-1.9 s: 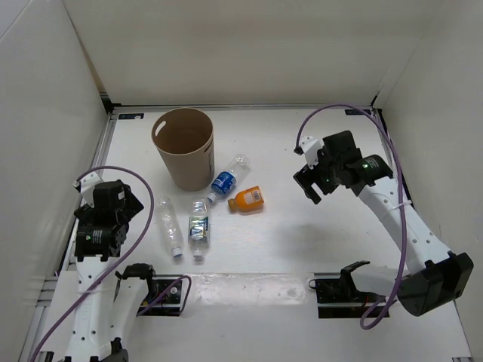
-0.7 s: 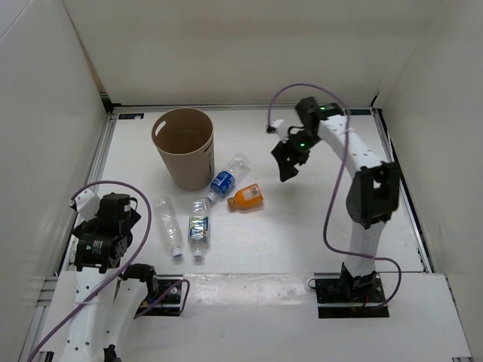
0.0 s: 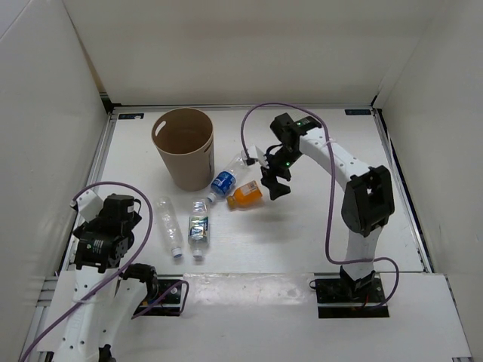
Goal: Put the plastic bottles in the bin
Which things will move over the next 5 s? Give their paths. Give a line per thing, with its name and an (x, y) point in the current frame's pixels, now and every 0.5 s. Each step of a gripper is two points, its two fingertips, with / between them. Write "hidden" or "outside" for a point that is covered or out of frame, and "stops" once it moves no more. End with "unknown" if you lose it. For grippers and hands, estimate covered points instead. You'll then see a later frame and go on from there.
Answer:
orange bottle: (245, 195) (246, 198) (247, 200) (246, 200) (245, 196) (256, 189) (253, 157) (219, 110) (194, 114) (184, 132) hidden
robot's left gripper: (102, 238)/(125, 216) (104, 237)/(128, 216) (103, 239)/(126, 218) (106, 238)/(129, 217) (107, 237)/(131, 217) (108, 237)/(132, 217) (108, 237)/(132, 217) (108, 237)/(132, 217) (113, 233)/(138, 215) (117, 231)/(143, 216) (113, 234)/(138, 217)
robot's right gripper: (271, 199)/(267, 180) (263, 196)/(254, 176) (260, 199)/(249, 180) (257, 208)/(247, 191) (251, 201)/(246, 188) (261, 196)/(258, 183) (258, 166)/(258, 149) (222, 123)/(225, 102) (188, 124)/(191, 104) (182, 124)/(187, 98) (196, 106)/(205, 79)

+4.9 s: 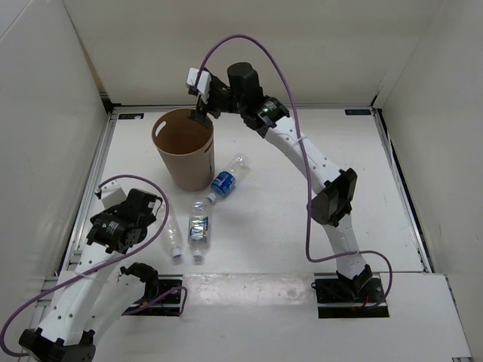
robot's right gripper: (188, 116)/(195, 89) (229, 84)/(247, 64) (258, 112)/(276, 108) (251, 132)/(267, 129) (243, 161)/(254, 149) (248, 155)/(263, 155) (243, 159)/(260, 164) (244, 153)/(268, 154) (235, 147)/(255, 157) (230, 158)/(247, 171) (227, 168)/(245, 180)

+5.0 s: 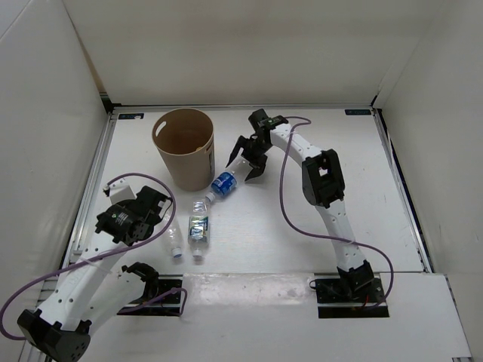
clear bottle with blue label: (229, 179) (226, 178) (249, 165) (261, 109) (247, 80) (219, 92) (201, 98) (182, 130) (174, 148) stops
robot's left gripper: (119, 234)/(145, 219) (120, 234)/(146, 220) (119, 234)/(146, 219) (119, 233)/(144, 216) (122, 230)/(147, 215) (122, 229)/(146, 212) (121, 229)/(145, 211) (120, 229)/(143, 210) (121, 229)/(144, 210) (133, 230)/(159, 216) (153, 232)/(177, 219)
robot's right gripper: (227, 168)/(245, 180) (223, 172)/(236, 180) (239, 165)/(251, 172) (279, 94)/(291, 101) (245, 75)/(255, 71) (213, 100)/(222, 88) (196, 103)/(205, 90) (200, 82)/(219, 67) (231, 77)/(254, 69) (254, 102)/(275, 99) (269, 102)/(289, 101)

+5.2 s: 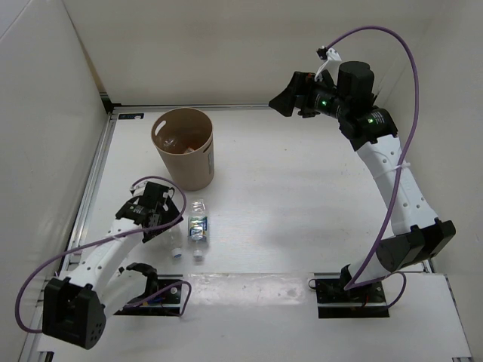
clear unlabelled bottle: (170, 226) (170, 226) (161, 213) (133, 149) (144, 97) (171, 99) (183, 125) (194, 134) stops
robot's left gripper: (154, 234)/(176, 221) (160, 237)/(181, 227) (157, 226)/(172, 217) (113, 166)/(130, 154) (134, 97)/(156, 88) (169, 102)/(189, 98) (161, 116)/(186, 110) (146, 108)/(176, 100) (160, 163)/(189, 161) (183, 189)/(208, 190) (186, 210)/(211, 209)

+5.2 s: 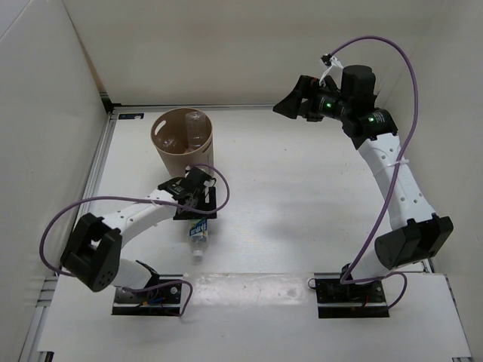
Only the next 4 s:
clear bottle with blue, green and white label: (198, 228) (197, 219) (189, 161) (169, 97) (174, 116) (173, 141) stops
robot's left gripper: (187, 217)/(211, 216) (188, 218)/(207, 217) (181, 155)/(204, 159) (152, 81)/(179, 83) (154, 89)/(183, 90) (121, 109)/(154, 105) (112, 198)/(141, 189) (122, 193)/(151, 189) (128, 197)/(155, 192)
robot's right gripper: (274, 108)/(292, 110) (274, 111)/(292, 114) (274, 112)/(291, 115) (274, 112)/(292, 114) (277, 111)/(295, 114) (285, 116)/(305, 116) (313, 146)/(336, 146) (314, 151)/(337, 150) (316, 153)/(339, 151)

